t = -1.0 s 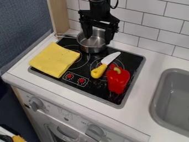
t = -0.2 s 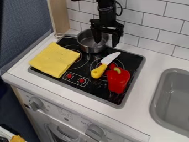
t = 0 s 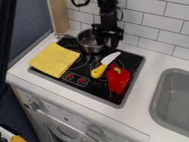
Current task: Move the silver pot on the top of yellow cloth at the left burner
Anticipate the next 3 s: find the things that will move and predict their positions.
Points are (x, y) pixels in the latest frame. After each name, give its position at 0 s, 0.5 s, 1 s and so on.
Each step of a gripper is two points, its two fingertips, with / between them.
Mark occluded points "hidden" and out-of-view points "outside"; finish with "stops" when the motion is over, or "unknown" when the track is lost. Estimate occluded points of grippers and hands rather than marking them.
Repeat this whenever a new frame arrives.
silver pot: (92, 41) (92, 40) (92, 33) (68, 36) (48, 52) (50, 56) (56, 55)
black robot gripper: (100, 45)/(113, 50) (103, 47)/(108, 50) (105, 38)/(108, 40) (83, 41)/(87, 43) (63, 56)/(67, 58) (64, 59)/(70, 62) (68, 58)/(77, 60)

